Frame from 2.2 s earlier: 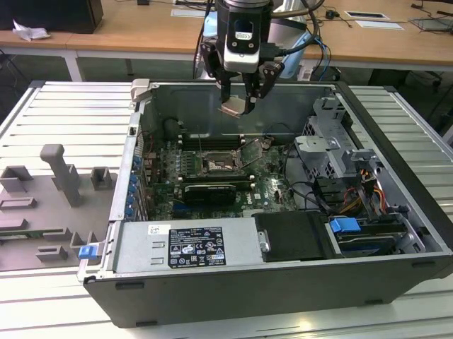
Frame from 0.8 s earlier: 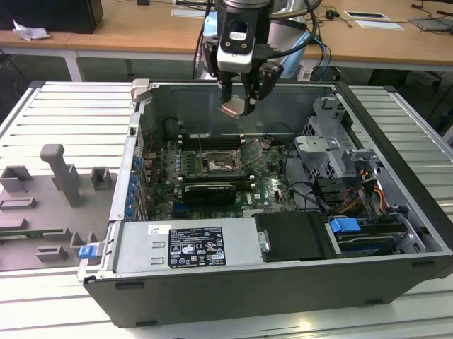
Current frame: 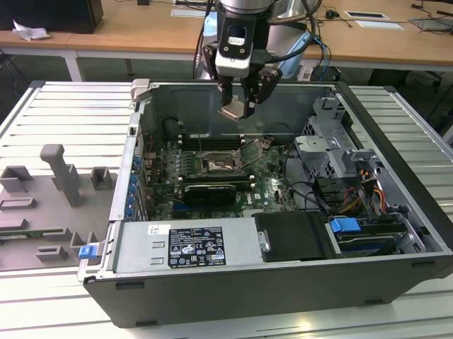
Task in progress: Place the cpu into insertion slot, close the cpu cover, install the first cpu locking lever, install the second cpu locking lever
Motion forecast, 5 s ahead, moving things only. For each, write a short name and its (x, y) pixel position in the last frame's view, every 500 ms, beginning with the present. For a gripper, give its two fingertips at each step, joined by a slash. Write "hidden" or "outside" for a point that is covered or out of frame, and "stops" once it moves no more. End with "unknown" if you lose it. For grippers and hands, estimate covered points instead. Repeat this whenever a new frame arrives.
silver square CPU chip: (234, 110) (234, 111) (234, 112) (234, 113) (234, 115) (234, 116) (234, 117) (234, 118) stops
gripper: (246, 119)/(228, 109) (246, 120)/(228, 110) (246, 121)/(228, 111) (246, 122)/(228, 112) (246, 123)/(228, 113) (246, 124)/(228, 114) (246, 125)/(228, 115) (246, 126)/(228, 115) (245, 127)/(228, 116) (245, 128)/(228, 117) (244, 131)/(229, 119)

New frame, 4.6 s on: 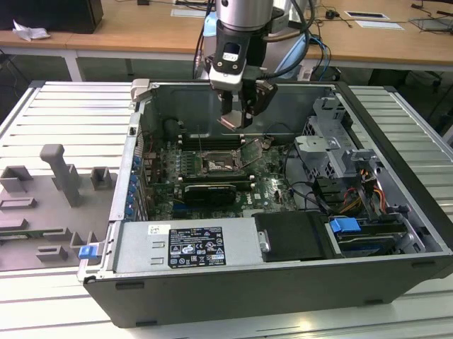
silver square CPU chip: (234, 120) (234, 122) (234, 123) (234, 124) (233, 126) (233, 129) (232, 135) (230, 140) (226, 144) (225, 148) (220, 151)
gripper: (245, 129)/(228, 118) (244, 131)/(229, 119) (244, 132)/(229, 120) (244, 133)/(229, 121) (244, 134)/(229, 122) (243, 138)/(231, 125) (241, 146)/(233, 132) (238, 151)/(231, 137) (233, 155)/(227, 141) (232, 160)/(228, 145) (225, 163)/(222, 148)

